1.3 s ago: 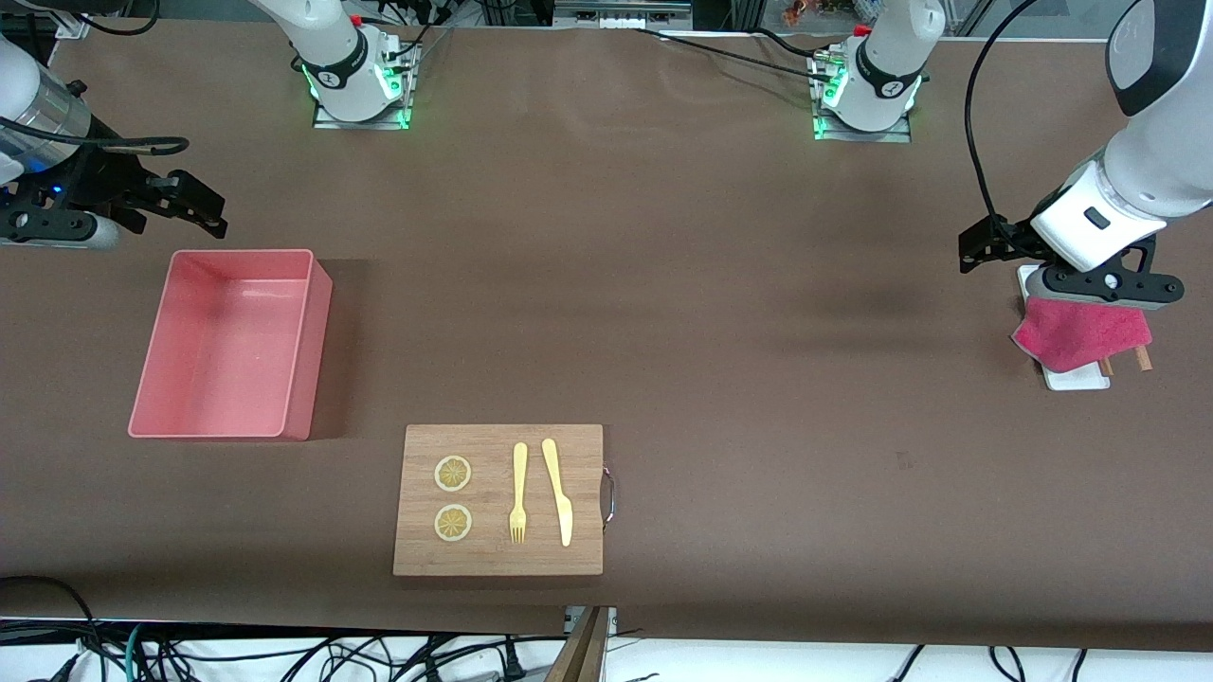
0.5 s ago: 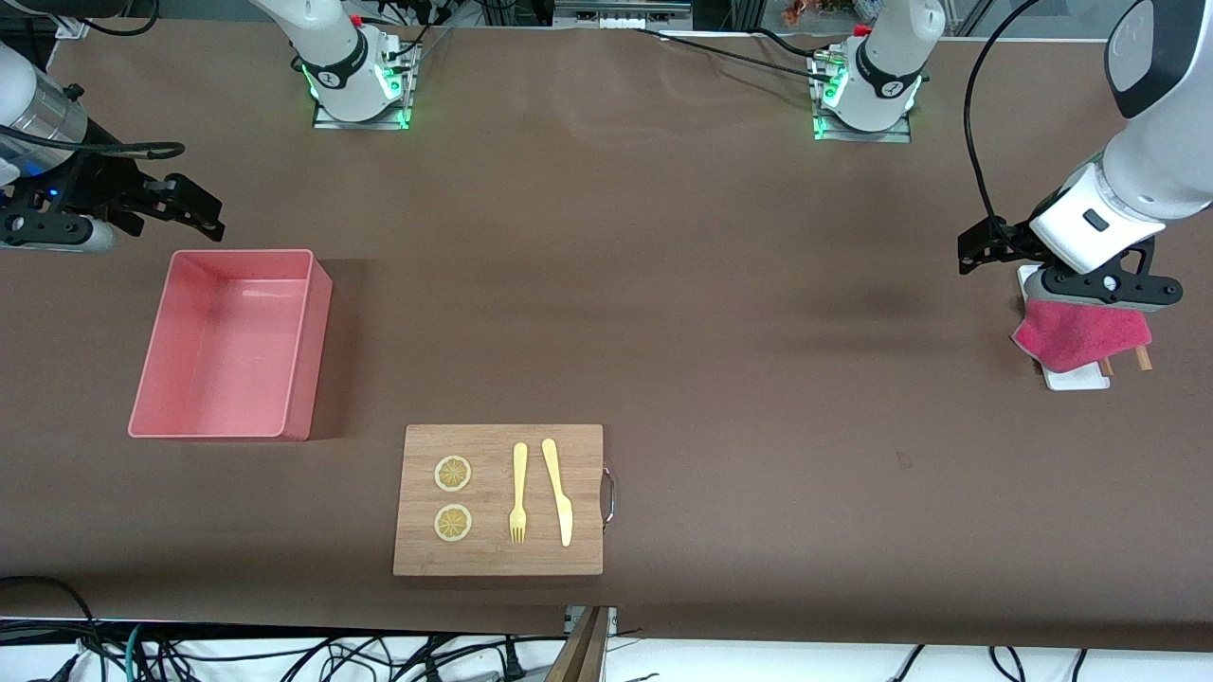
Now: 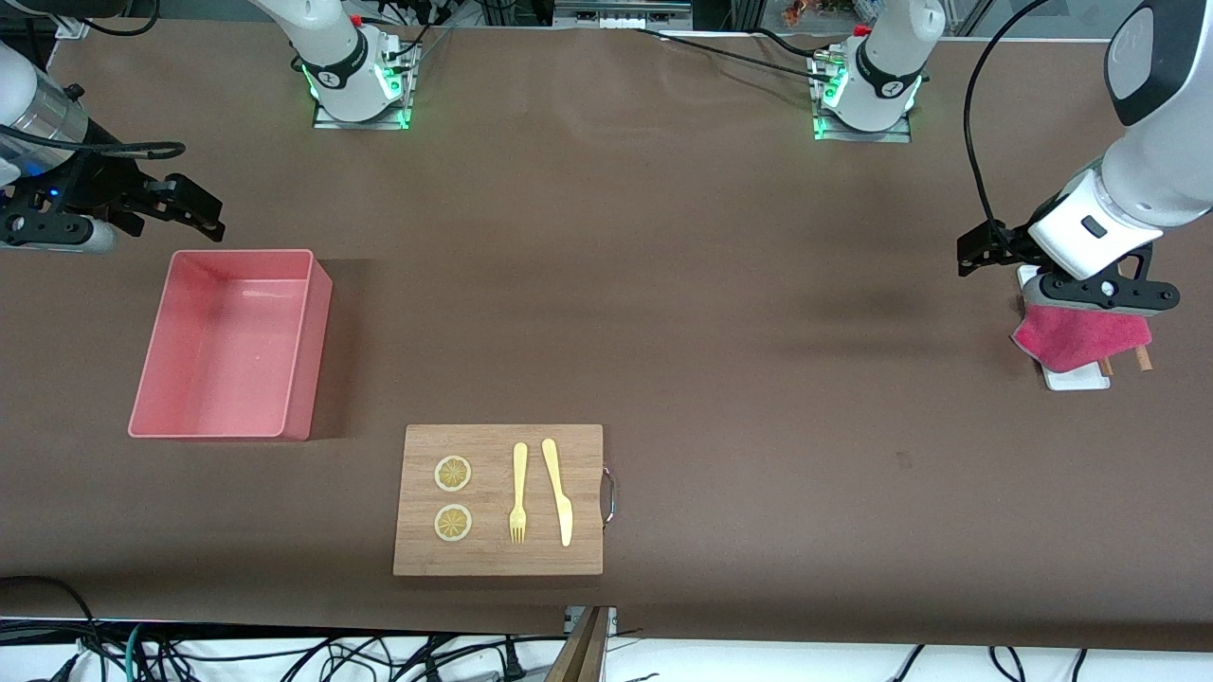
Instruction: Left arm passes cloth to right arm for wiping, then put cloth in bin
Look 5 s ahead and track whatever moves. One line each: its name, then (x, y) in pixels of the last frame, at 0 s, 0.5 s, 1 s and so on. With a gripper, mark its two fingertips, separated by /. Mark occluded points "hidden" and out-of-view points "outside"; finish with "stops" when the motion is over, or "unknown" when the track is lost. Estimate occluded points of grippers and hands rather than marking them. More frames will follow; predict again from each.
pink cloth: (1078, 326) (1078, 326) (1078, 326) (1078, 326) (1078, 326) (1078, 325) (1078, 324) (1077, 326) (1068, 338) (977, 317) (867, 314)
robot's left gripper: (963, 269)/(1035, 276) (964, 263)/(1035, 269) (1018, 253)/(1087, 270) (1072, 279)/(1128, 314) (1090, 317)/(1128, 362) (1096, 311)/(1129, 355) (1097, 319)/(1118, 350) (1109, 337)/(1110, 338) (1099, 319)/(1100, 320) (1014, 290)/(1015, 291) (904, 281)/(905, 281)
robot's right gripper: (144, 230)/(218, 235) (143, 231)/(217, 236) (143, 231)/(217, 236) (142, 232)/(216, 237) (142, 232)/(216, 237) (144, 231)/(217, 236) (163, 242)/(234, 247) (163, 223)/(237, 226) (195, 211)/(266, 197) (290, 256)/(337, 208) (383, 293)/(402, 232)

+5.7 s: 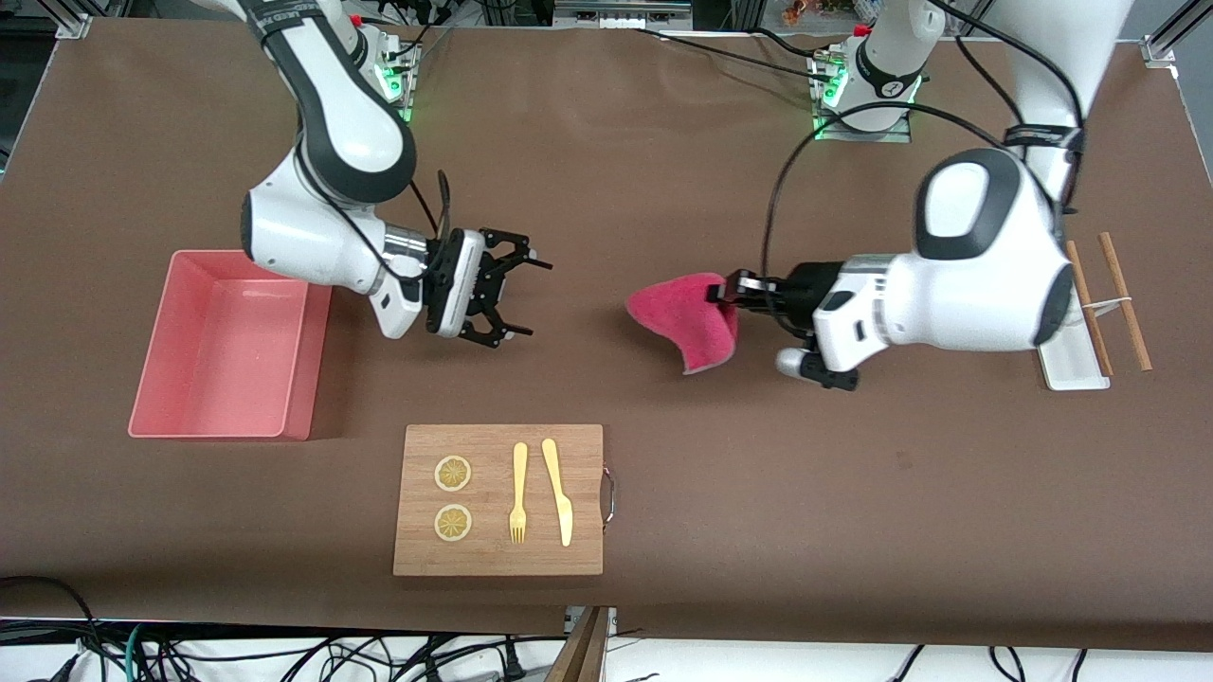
pink cloth: (686, 320) (605, 316) (597, 307) (601, 307) (521, 344) (438, 345) (392, 317) (420, 322) (497, 340) (553, 337) (573, 324)
robot's left gripper: (710, 293)/(711, 293) (625, 287)/(626, 288) (610, 279)/(611, 280) (608, 279)/(609, 279) (644, 274)/(677, 288) (817, 279)/(880, 296) (938, 274)/(1017, 282) (964, 229)/(1042, 232) (959, 233)/(1035, 236) stops
robot's right gripper: (530, 330)/(548, 270) (557, 316)/(576, 256) (573, 313)/(591, 263) (572, 303)/(573, 299) (505, 329)/(506, 328) (418, 330)/(419, 329) (371, 302)/(373, 301) (403, 317)/(405, 317) (498, 321)/(499, 321) (602, 294)/(603, 294) (552, 312)/(553, 312)

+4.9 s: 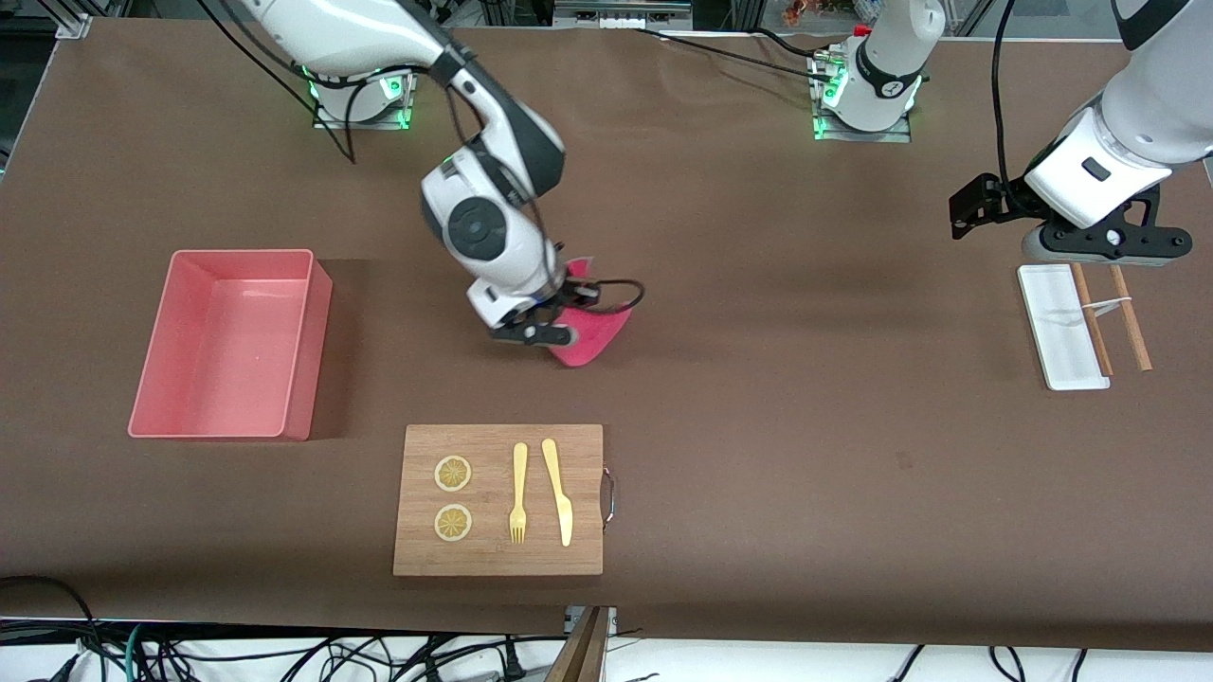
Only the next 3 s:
pink cloth: (589, 324) (497, 325) (404, 325) (325, 327) (297, 331) (268, 335) (252, 337)
robot's right gripper: (570, 306)/(572, 306) (470, 331)/(471, 331) (370, 332)/(371, 332) (272, 288)/(273, 288) (170, 268)/(180, 264) (133, 282)/(190, 265) (108, 203)/(181, 197)

